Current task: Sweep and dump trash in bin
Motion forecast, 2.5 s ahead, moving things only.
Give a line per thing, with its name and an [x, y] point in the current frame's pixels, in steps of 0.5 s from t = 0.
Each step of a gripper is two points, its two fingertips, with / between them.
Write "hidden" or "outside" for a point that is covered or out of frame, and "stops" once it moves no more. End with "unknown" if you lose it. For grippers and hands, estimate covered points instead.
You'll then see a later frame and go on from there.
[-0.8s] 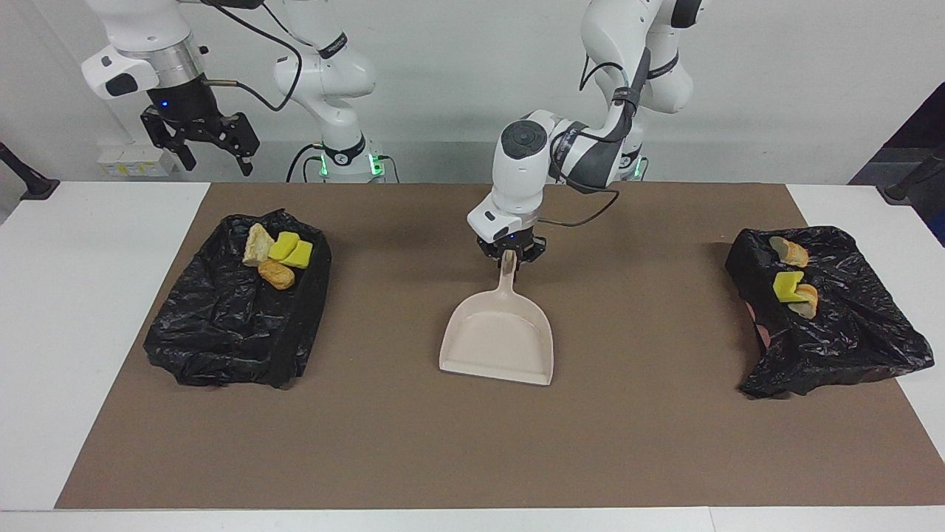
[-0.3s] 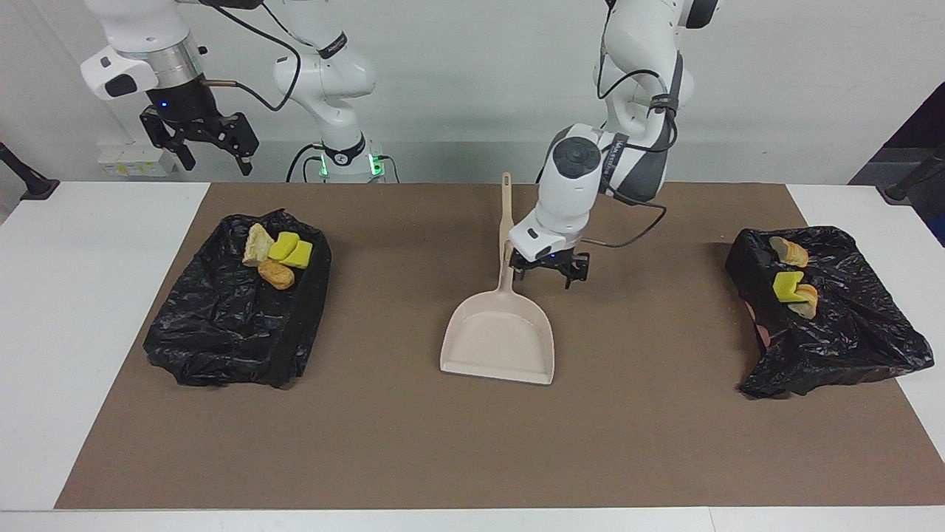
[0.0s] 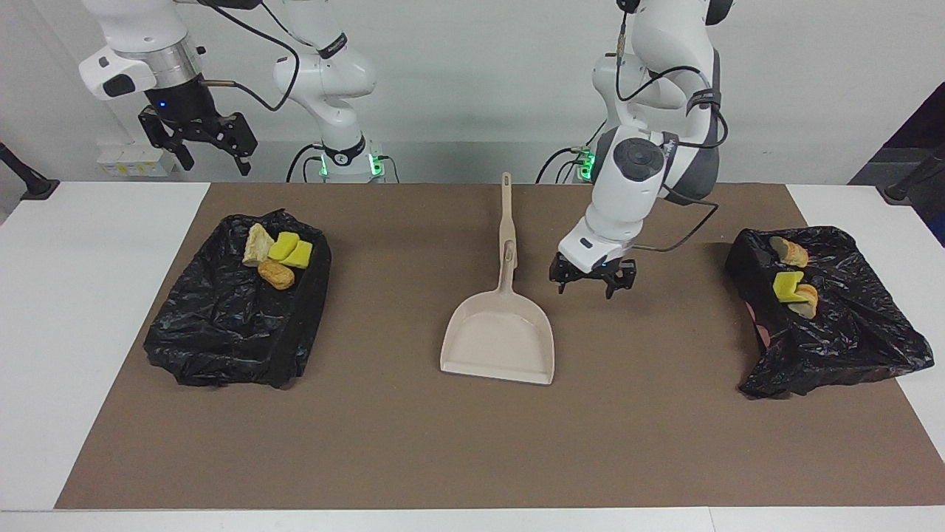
robot's left gripper: [563, 291]/[606, 295] [643, 290]/[690, 293] [712, 269]/[758, 266] [747, 237]/[792, 233] [745, 202]/[792, 200] [742, 201]/[789, 199]

